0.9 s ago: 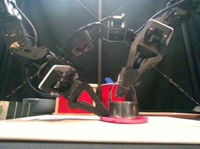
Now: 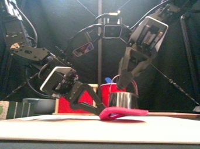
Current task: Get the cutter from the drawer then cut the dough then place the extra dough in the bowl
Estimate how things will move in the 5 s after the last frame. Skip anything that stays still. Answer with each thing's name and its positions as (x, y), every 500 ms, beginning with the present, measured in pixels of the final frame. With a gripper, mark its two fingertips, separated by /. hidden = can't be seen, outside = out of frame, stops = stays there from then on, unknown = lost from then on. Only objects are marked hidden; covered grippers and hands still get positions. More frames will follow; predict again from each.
round metal cutter with handle: (124, 94) (137, 98) (151, 102) (159, 105) stops
pink dough: (122, 113) (115, 115) (108, 117) (104, 119) (104, 119) (104, 119) (105, 119) (104, 119) (97, 91) (83, 65) (56, 67)
left gripper: (105, 115)/(107, 113) (100, 109)/(102, 107) (96, 103)/(98, 101) (96, 102)/(97, 101) (102, 109)/(101, 110) (104, 115)/(101, 115) (107, 117)/(104, 117) (107, 117)/(105, 117) (99, 87)/(99, 86) (82, 58)/(84, 57) (56, 61)/(58, 59)
right gripper: (121, 88)/(119, 89) (136, 88)/(131, 90) (151, 87)/(143, 91) (157, 84)/(148, 90) (150, 78)/(143, 85) (149, 77)/(141, 84) (150, 78)/(142, 85) (150, 78)/(142, 85) (151, 79)/(142, 85) (152, 80)/(144, 86) (154, 82)/(145, 87)

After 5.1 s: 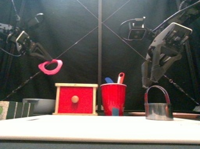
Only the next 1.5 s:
pink dough: (51, 67) (44, 90) hidden hidden
left gripper: (51, 61)/(52, 60) (45, 83)/(47, 82) (45, 84)/(48, 82) (57, 61)/(59, 58)
right gripper: (154, 82)/(145, 88) (153, 80)/(144, 87) (149, 78)/(141, 85) (123, 59)/(120, 58)

